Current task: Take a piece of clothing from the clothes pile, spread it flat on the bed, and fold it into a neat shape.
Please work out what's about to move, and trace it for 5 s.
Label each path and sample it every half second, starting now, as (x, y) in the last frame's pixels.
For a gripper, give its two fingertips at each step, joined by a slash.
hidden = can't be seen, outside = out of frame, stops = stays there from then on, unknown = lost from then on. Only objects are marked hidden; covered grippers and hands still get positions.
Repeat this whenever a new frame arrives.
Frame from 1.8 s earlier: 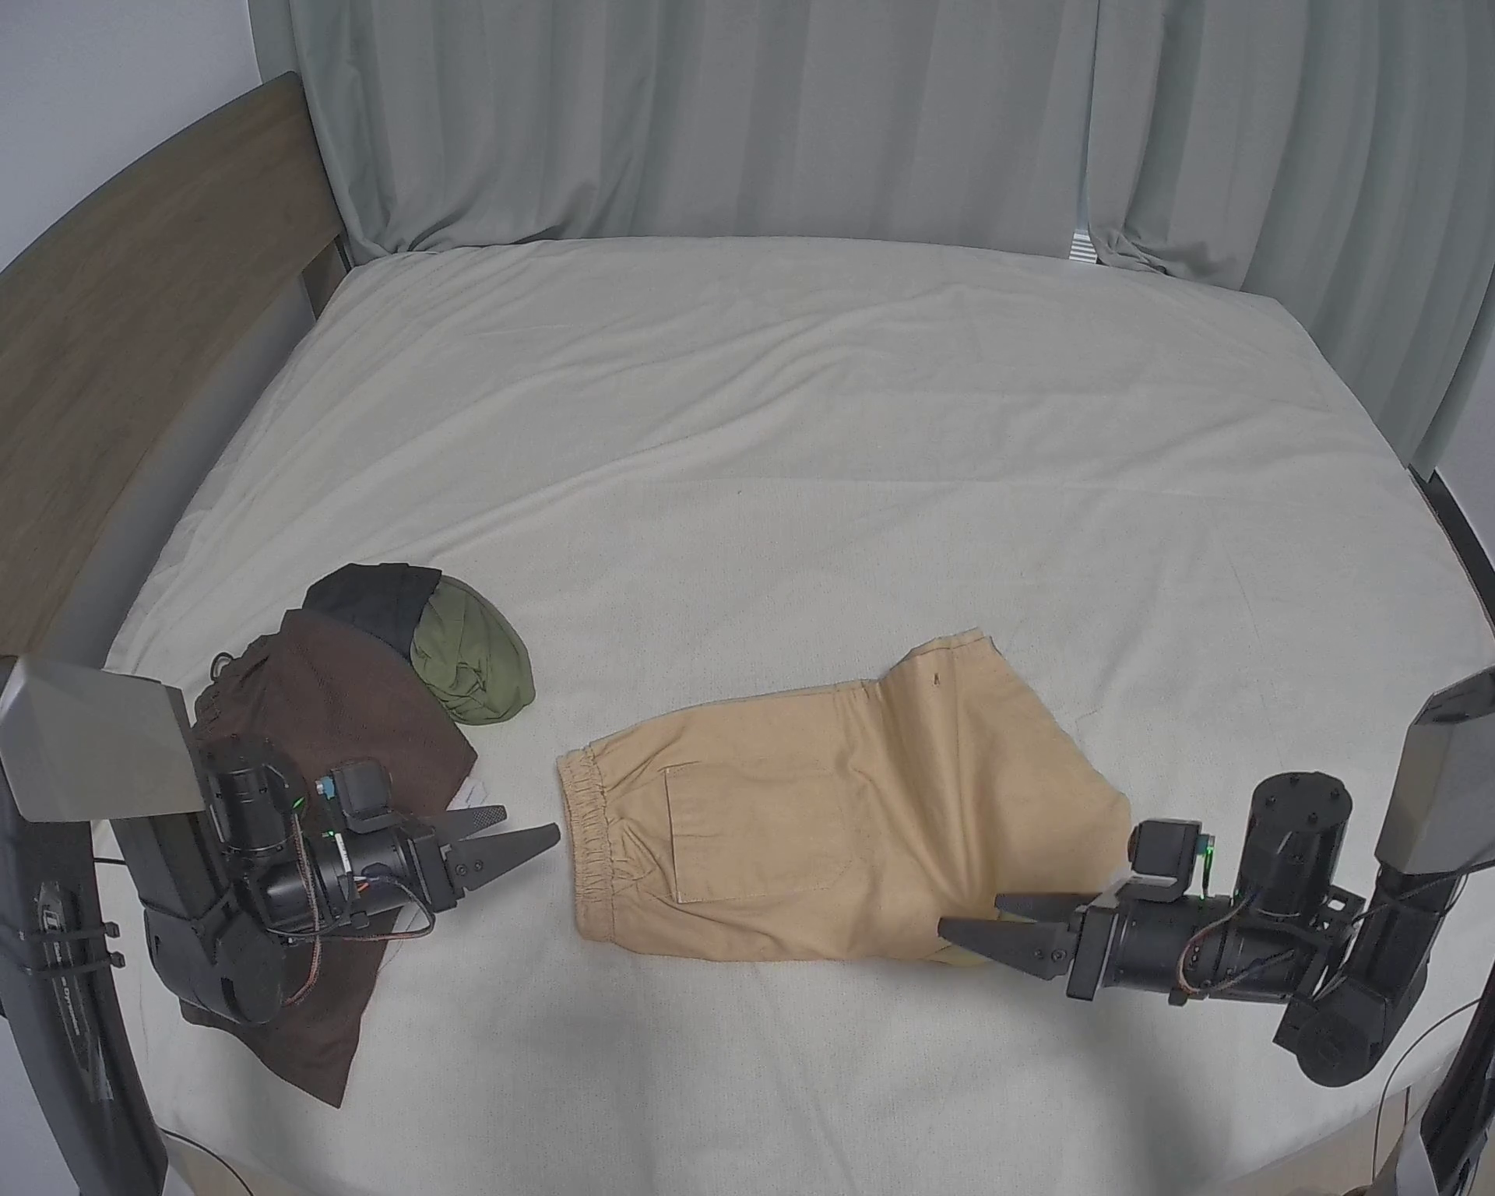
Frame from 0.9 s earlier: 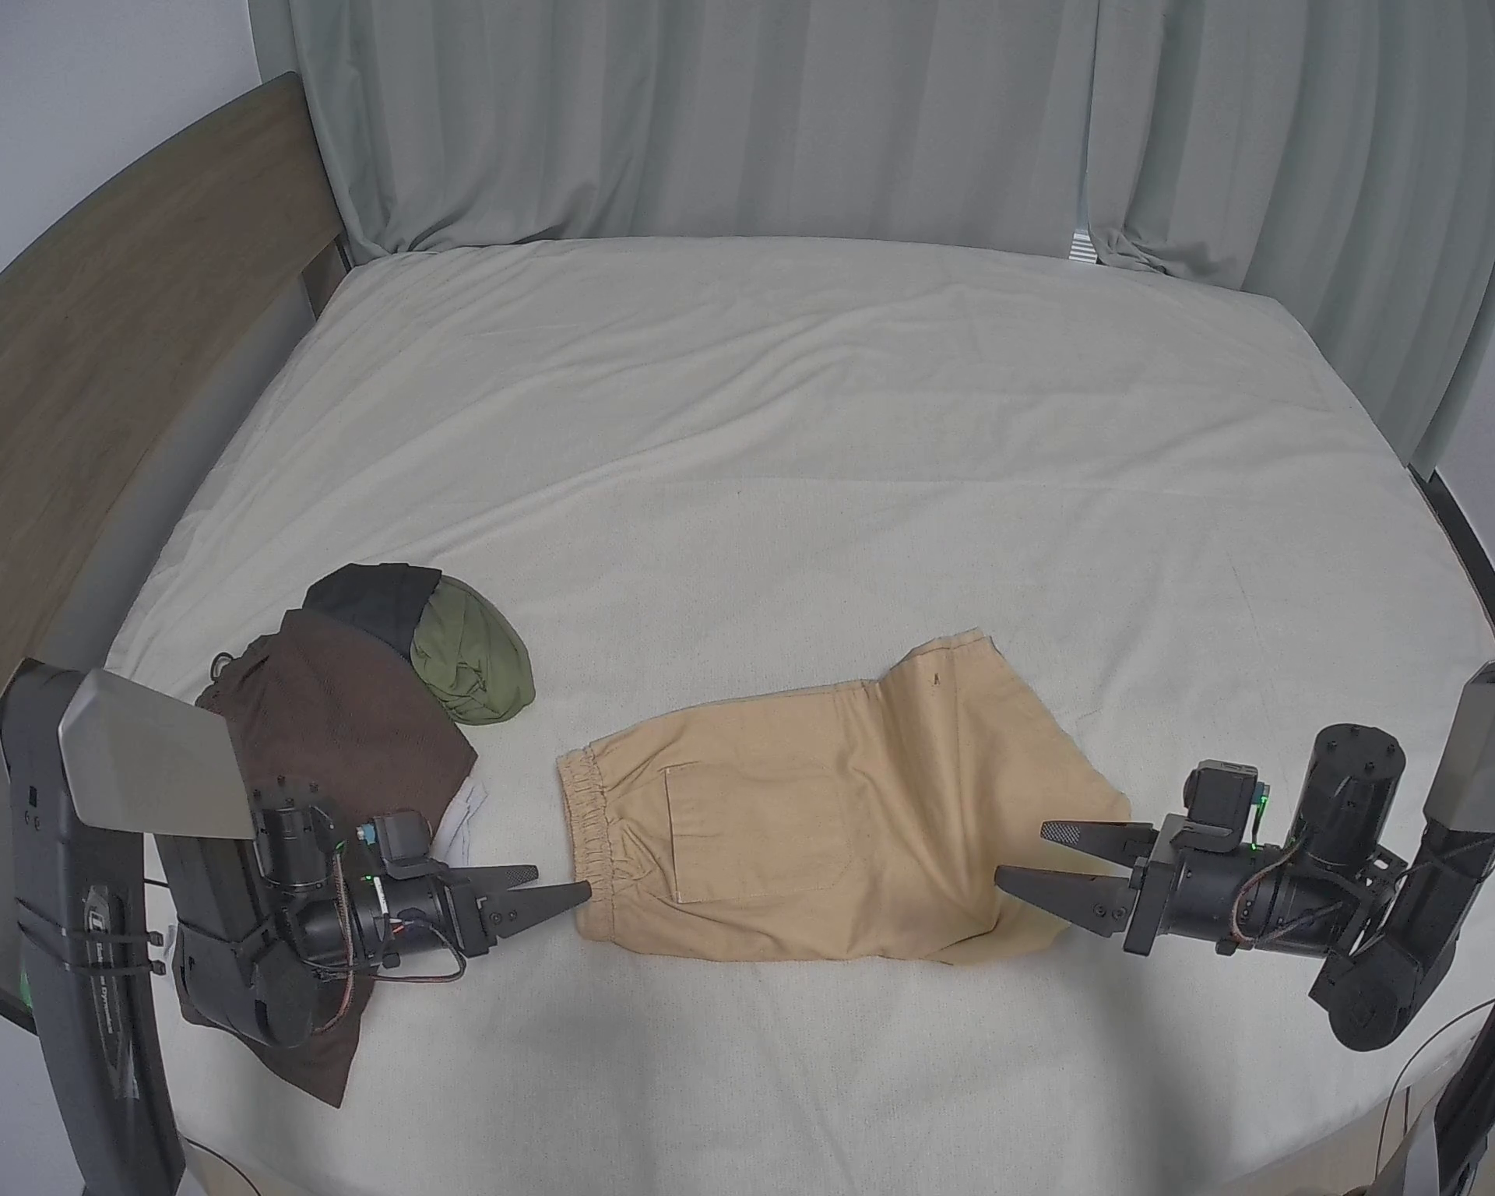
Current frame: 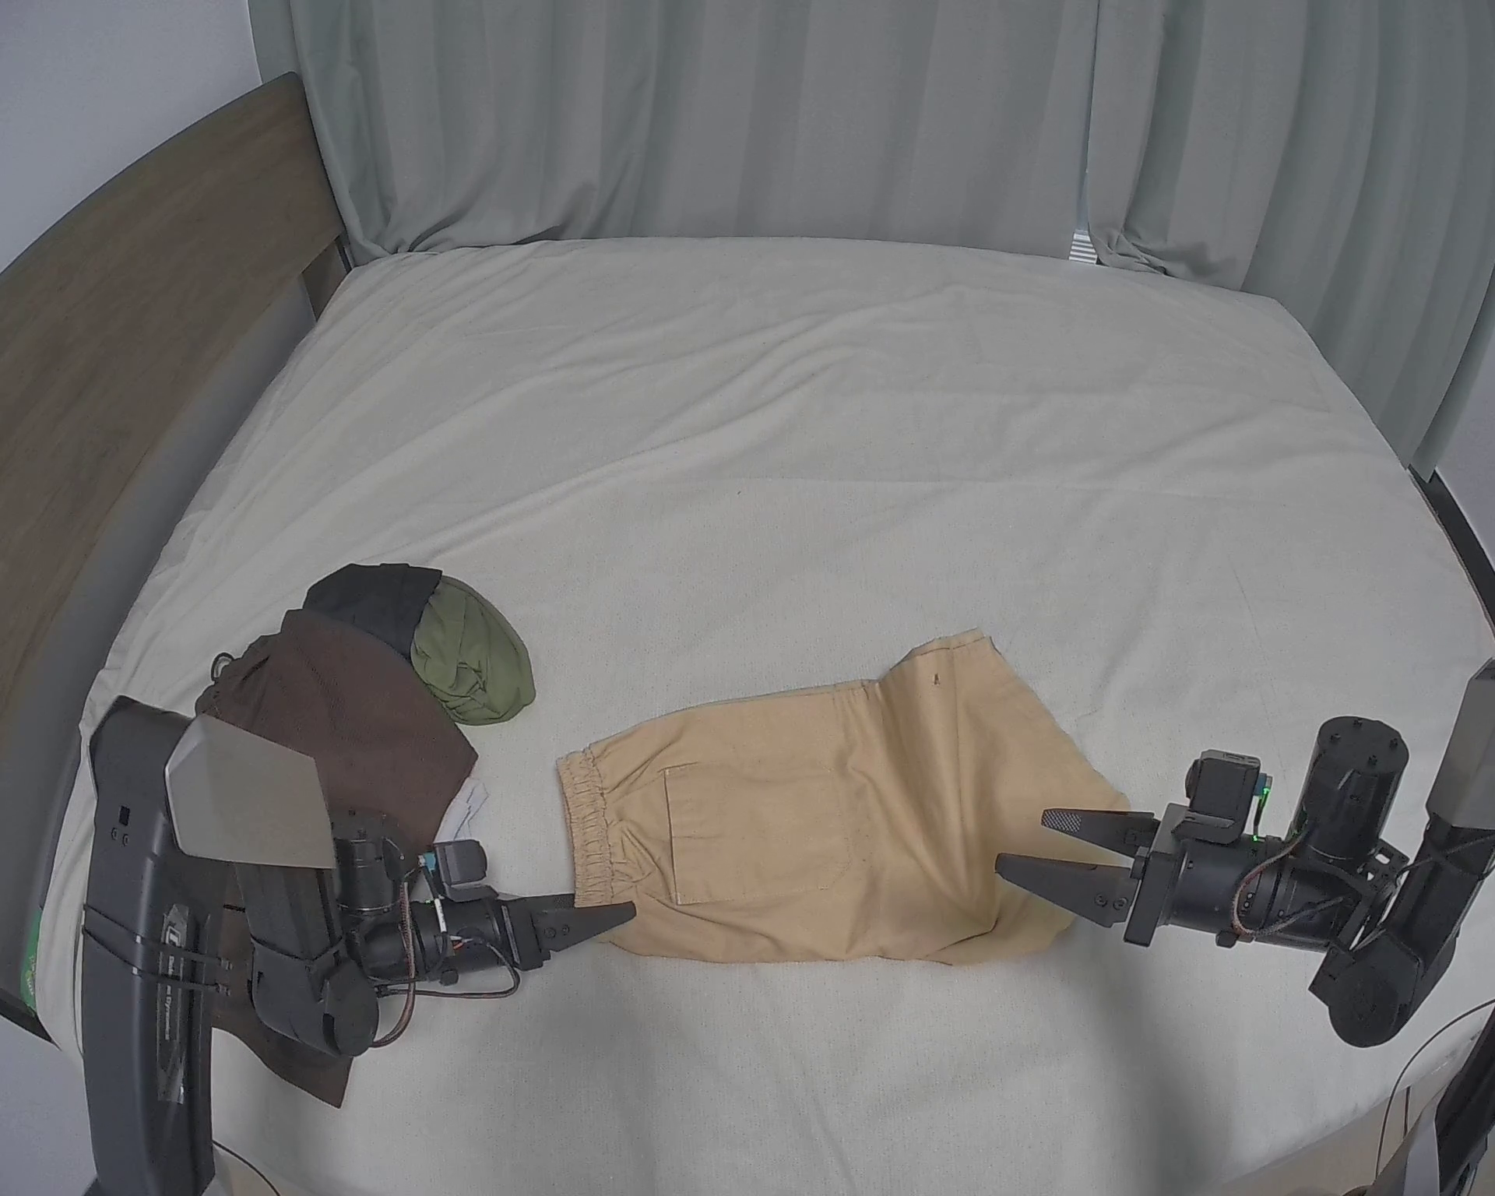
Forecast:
tan shorts: (855, 820) (855, 820) (855, 820) (846, 825) (814, 830) (781, 839) (747, 848) (711, 861) (685, 870) (687, 871) (718, 871)
robot's left gripper: (578, 903)/(629, 913) (614, 884)/(664, 873) (629, 869)/(669, 860) (626, 870)/(635, 869) (582, 873)/(591, 874) (527, 865)/(535, 864) (498, 875)/(505, 875) (447, 885)/(453, 885) (413, 878)/(419, 879) (402, 882)/(408, 883) (482, 884)/(488, 886)
robot's right gripper: (1002, 855)/(1049, 811) (999, 855)/(1046, 811) (998, 860)/(1045, 816) (997, 867)/(1044, 823) (994, 880)/(1042, 837) (991, 894)/(1039, 851) (986, 901)/(1035, 855) stops

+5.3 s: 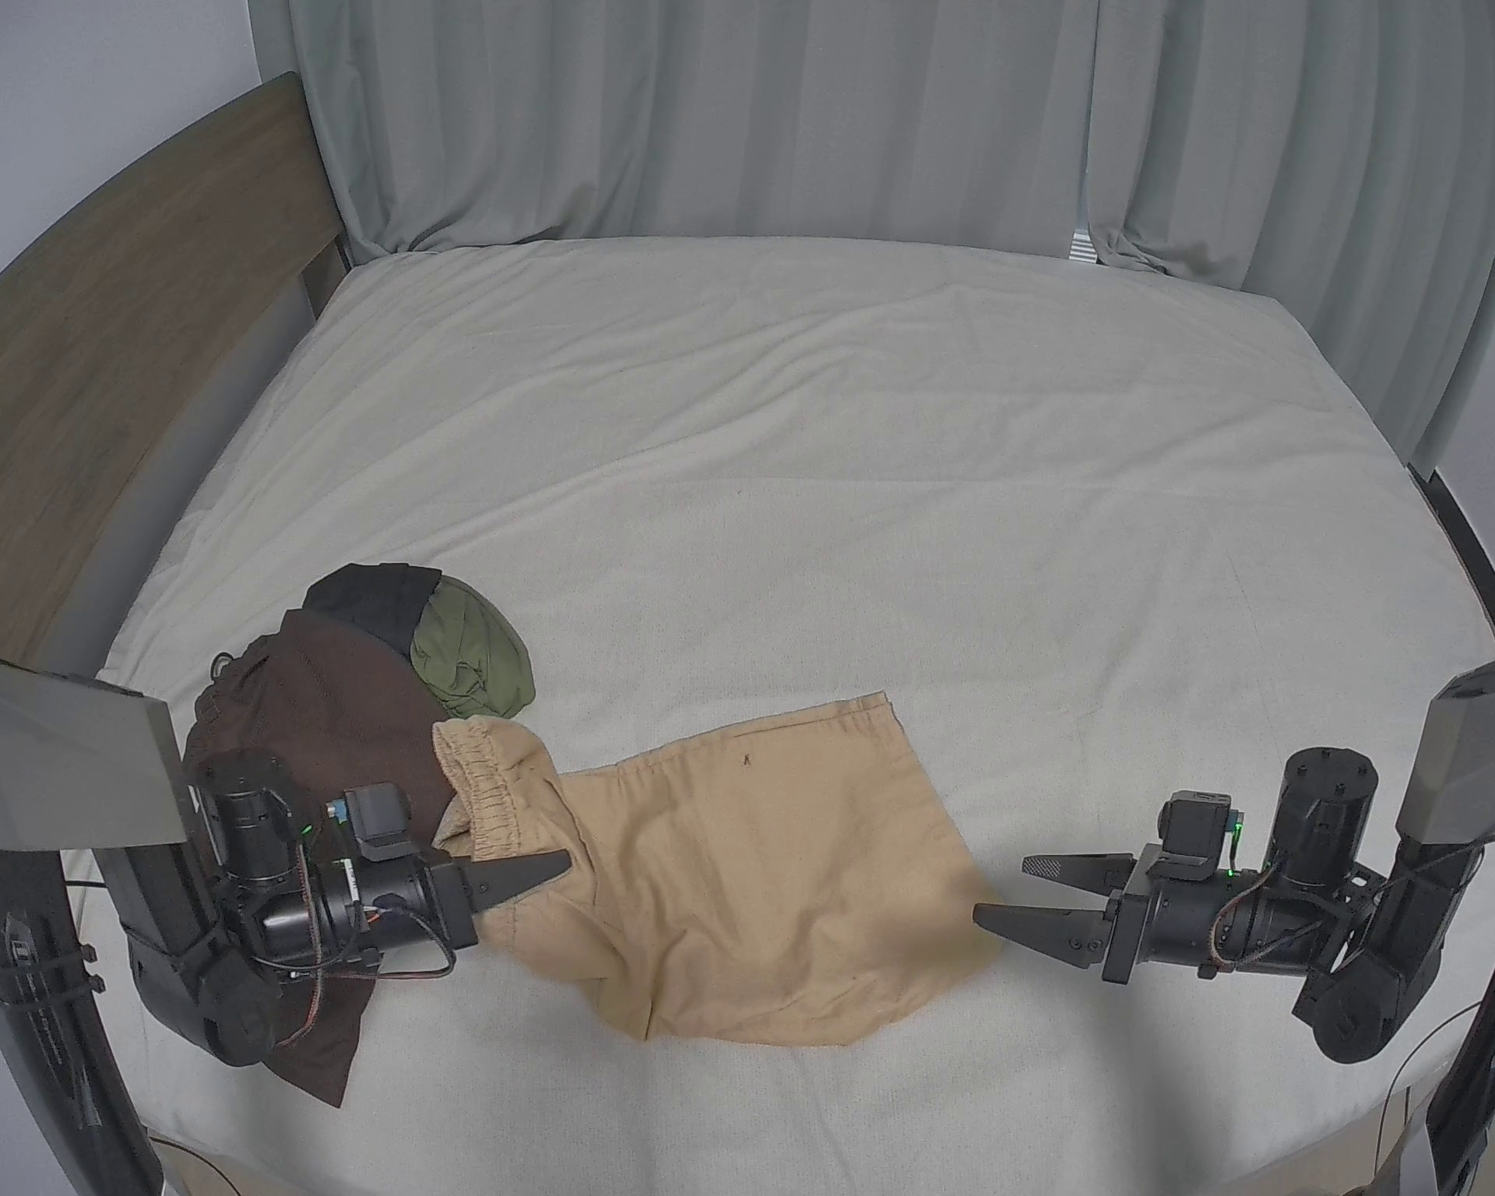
tan shorts: (736, 871) (761, 866) (781, 864) (798, 864) (811, 866) stops
robot's left gripper: (555, 856)/(563, 859) (640, 812)/(648, 814) (701, 811)/(709, 814) (746, 804)/(754, 806) (798, 815)/(806, 817) (838, 829)/(846, 831) (815, 834)/(870, 846) (807, 830)/(867, 845) (764, 805)/(826, 827) (615, 779)/(670, 825) (505, 747)/(559, 824)
robot's right gripper: (979, 905)/(1029, 858) (982, 900)/(1031, 854) (982, 891)/(1032, 845) (988, 876)/(1037, 832) (1000, 842)/(1048, 804) (1006, 819)/(1054, 785) (1009, 815)/(1056, 781) (1007, 818)/(1054, 784) (1004, 826)/(1051, 790) (1001, 831)/(1049, 795) (999, 840)/(1048, 804)

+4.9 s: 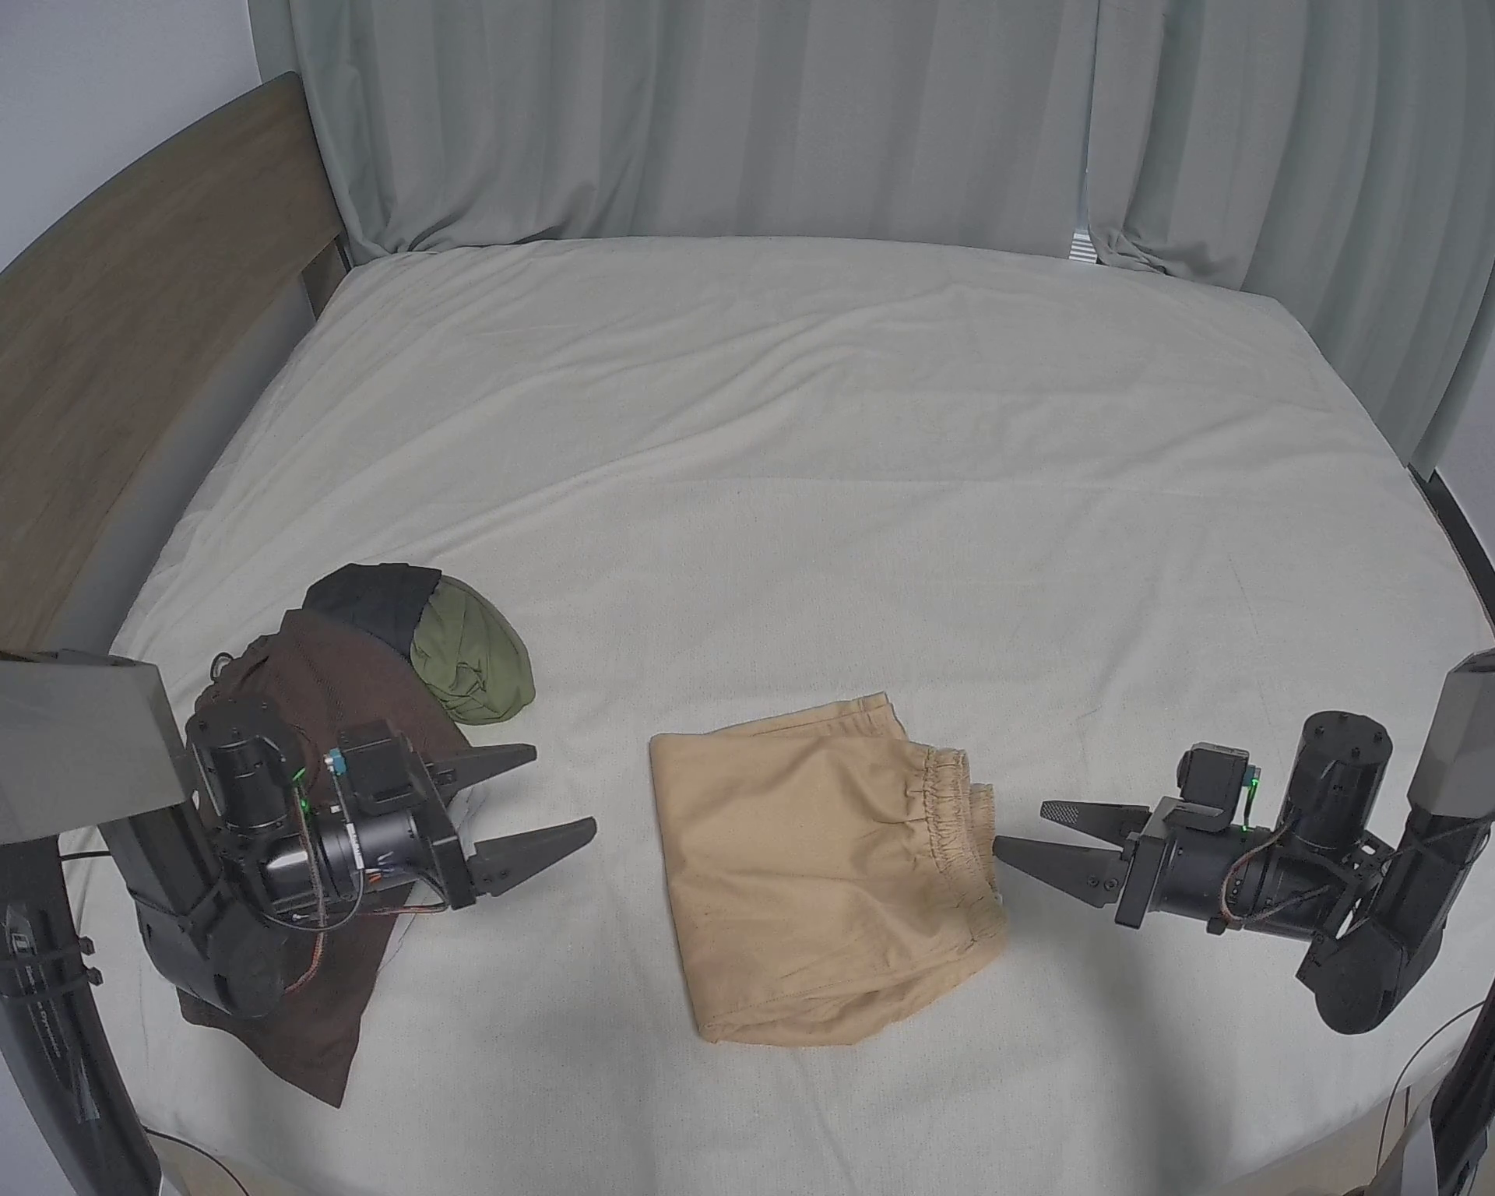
robot's left gripper: (534, 750)/(591, 823) (432, 751)/(479, 845) stops
robot's right gripper: (1000, 838)/(1048, 802) (991, 857)/(1041, 824) (983, 881)/(1039, 856) (968, 913)/(1028, 896) (950, 926)/(1009, 919) (908, 920)/(967, 926) (899, 919)/(958, 924) (898, 920)/(957, 925) (898, 922)/(957, 927) (906, 924)/(951, 928) (926, 927)/(932, 927)

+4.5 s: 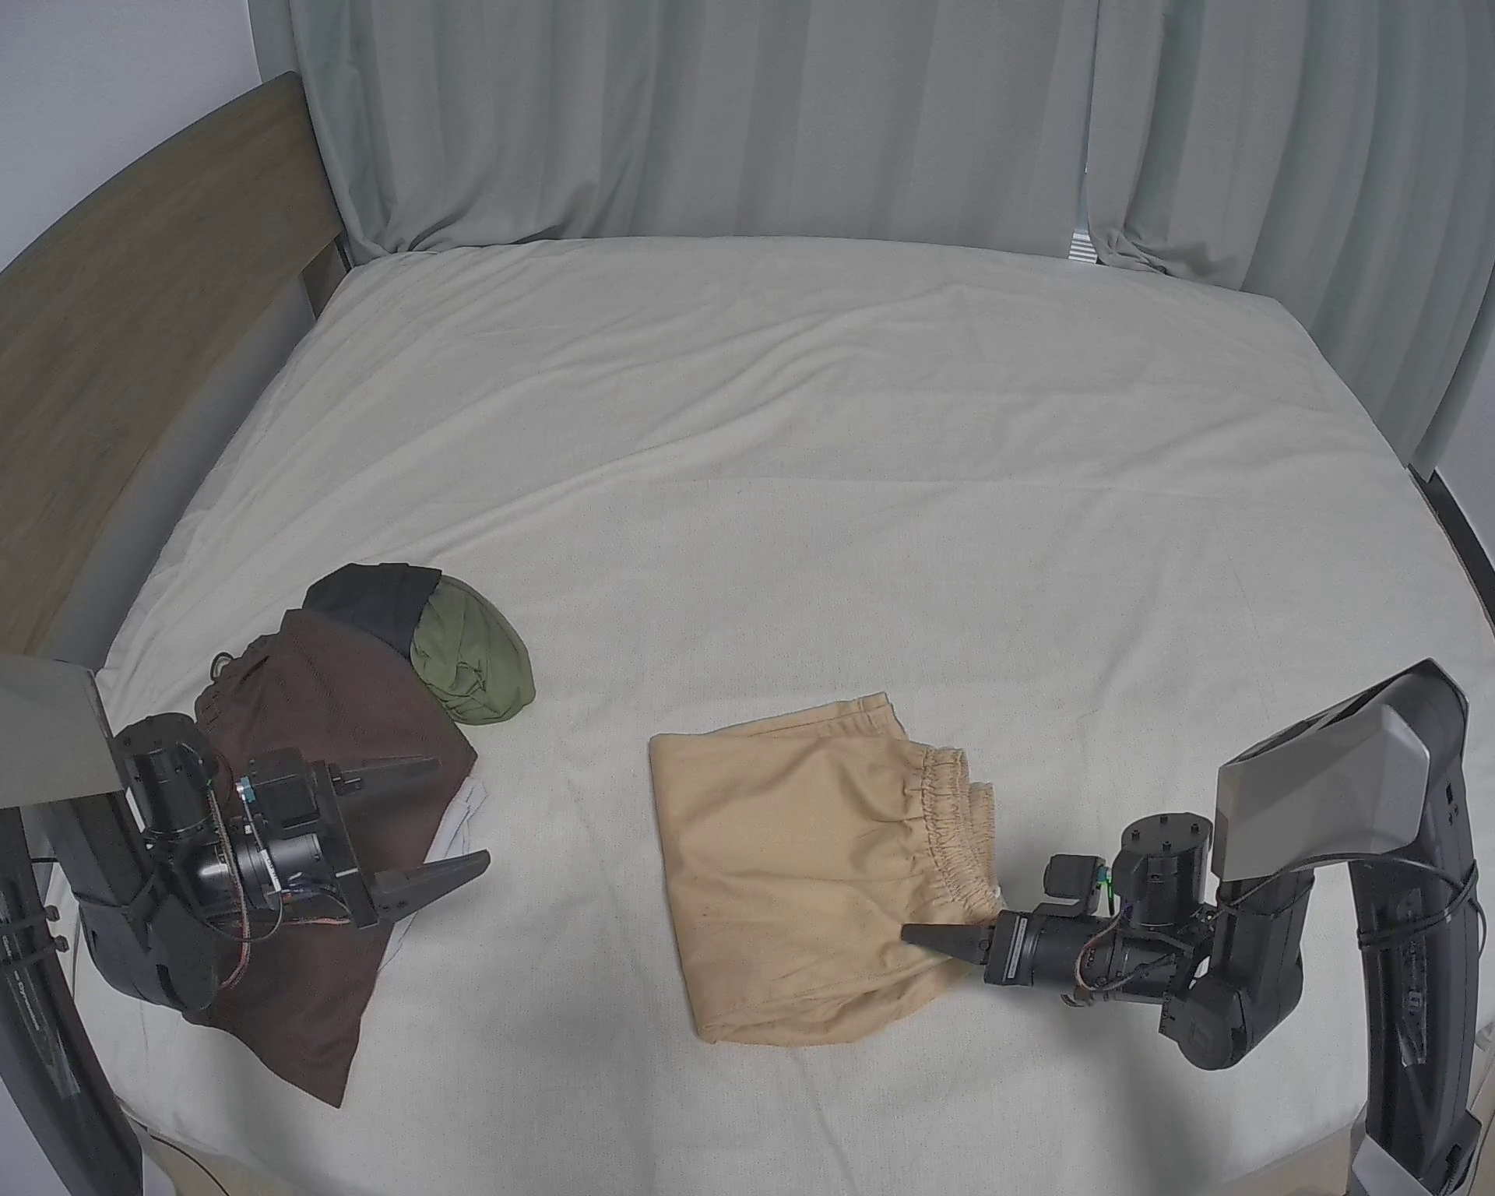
tan shorts: (818, 871) (815, 867) (813, 863) (805, 840) (812, 762) (823, 671) (825, 603) (813, 568) (809, 541) (806, 514) (801, 559)
robot's right gripper: (906, 924)/(951, 928) (926, 927)/(932, 927) (913, 901)/(919, 901) (898, 838)/(904, 838) (874, 735)/(879, 736) (880, 595)/(884, 597) (889, 532)/(892, 535) (871, 500)/(874, 503) (860, 515)/(863, 519) (857, 445)/(860, 450) (853, 491)/(857, 495)

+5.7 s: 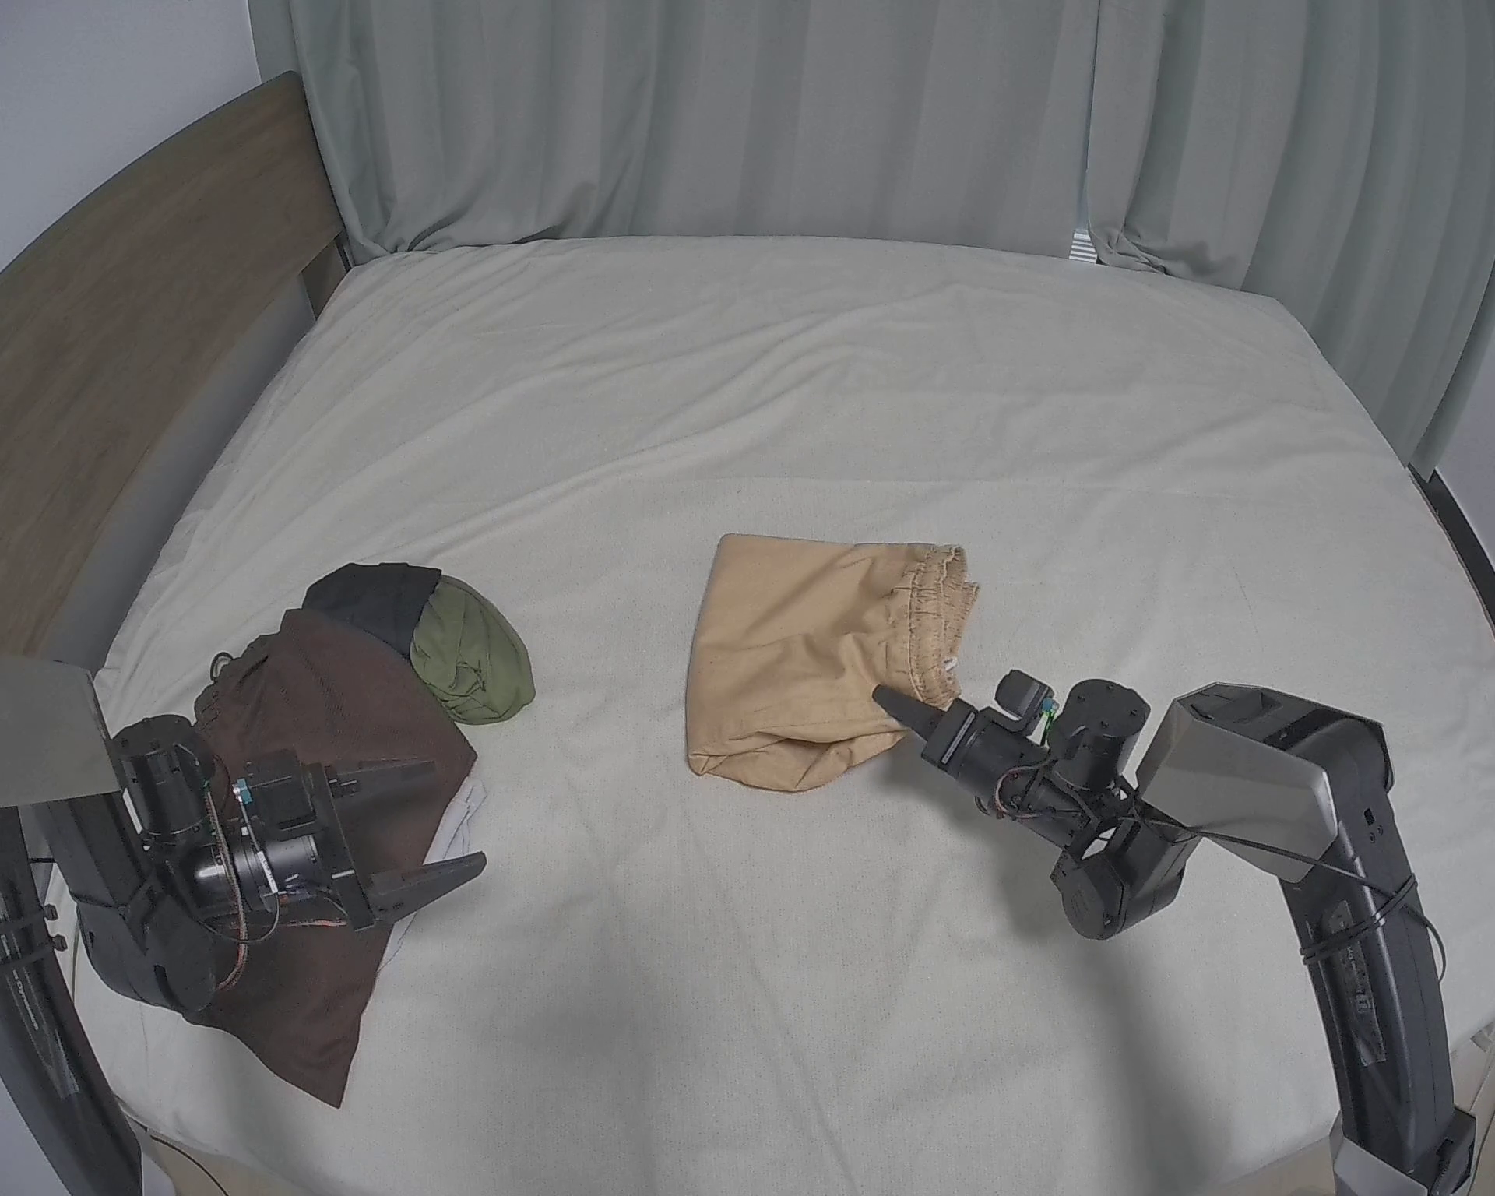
robot's left gripper: (430, 763)/(477, 855) (431, 762)/(477, 855) (432, 761)/(478, 854) (435, 761)/(481, 855) (438, 763)/(484, 858) (444, 773)/(489, 868) (458, 777)/(501, 879) (532, 848)/(562, 994) (520, 875)/(553, 1080) (432, 840)/(486, 1088) (278, 860)/(356, 1130)
robot's right gripper: (881, 686)/(885, 689) (883, 706)/(895, 713) (874, 738)/(921, 762) (900, 627)/(937, 662) (883, 545)/(917, 581) (887, 634)/(923, 664) (897, 649)/(940, 672) (974, 685)/(1045, 668) (1120, 607)/(1195, 582) (1326, 576)/(1384, 553) (1447, 738)/outside

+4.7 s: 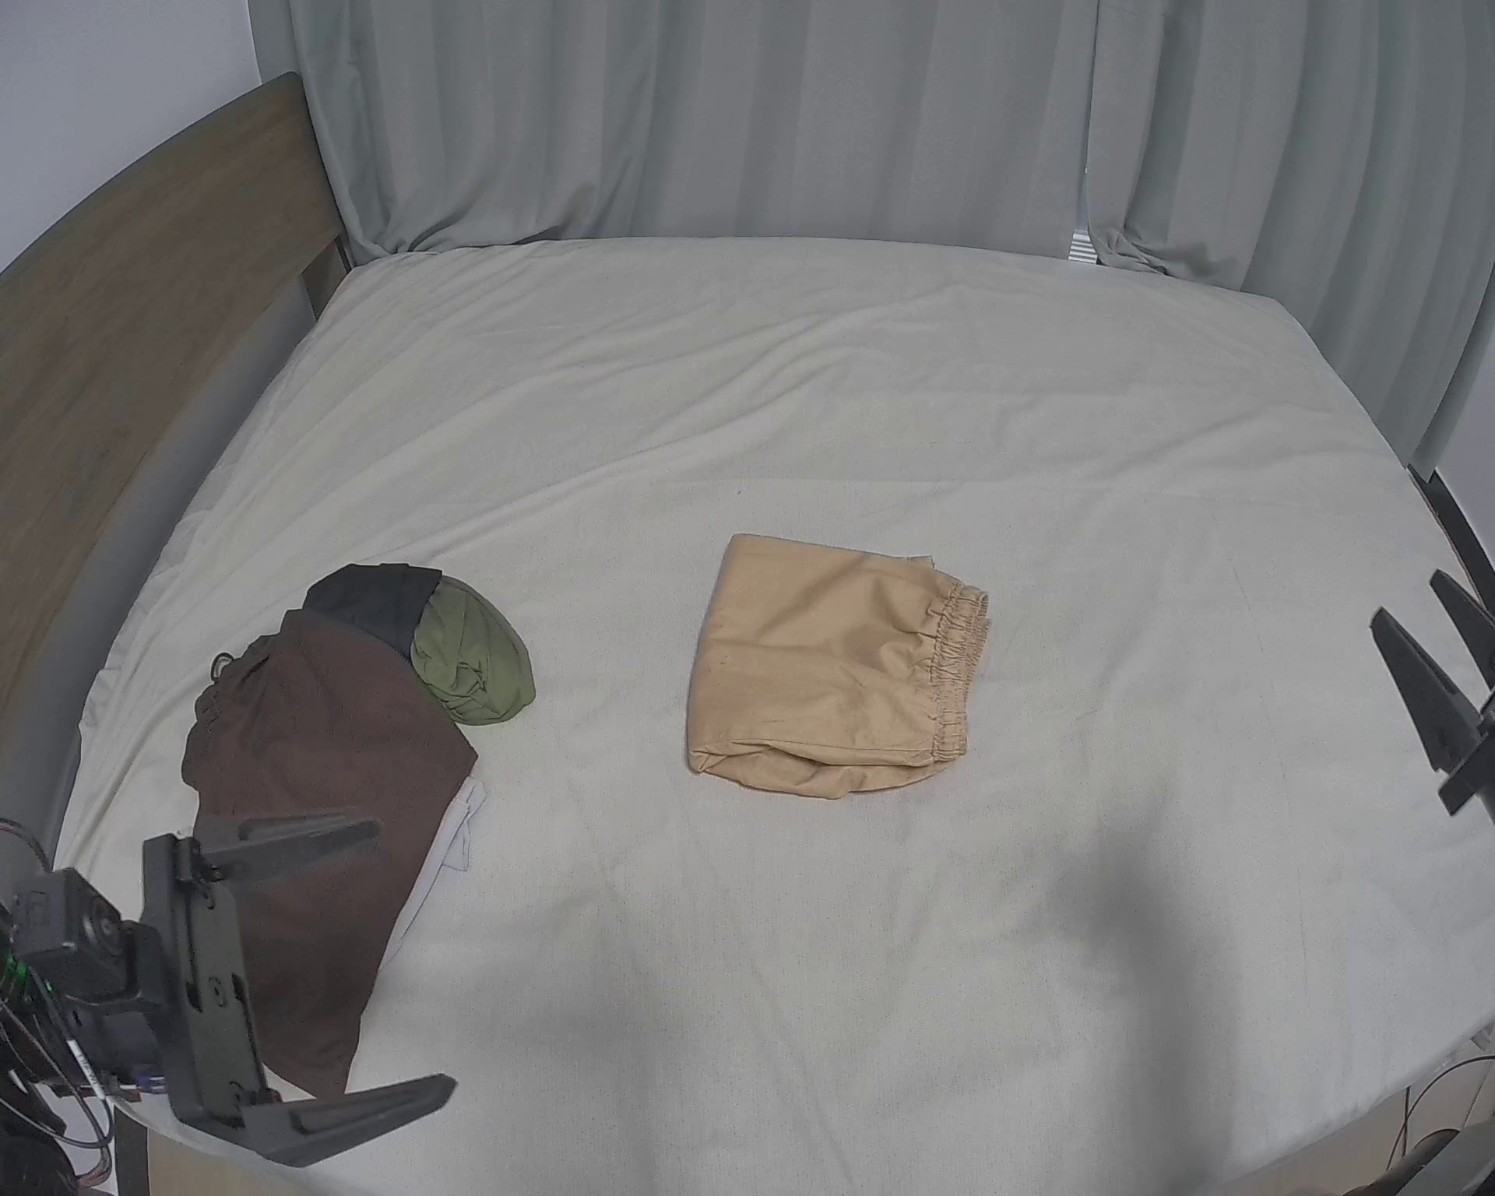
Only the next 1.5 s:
robot's left gripper: (371, 824)/(442, 1077) (240, 931)/(325, 1190) (174, 1030)/(289, 1182) (65, 985)/(177, 1061)
robot's right gripper: (1386, 608)/(1440, 573) (1454, 868)/outside (1409, 993)/(1485, 941) (1412, 995)/(1489, 943)

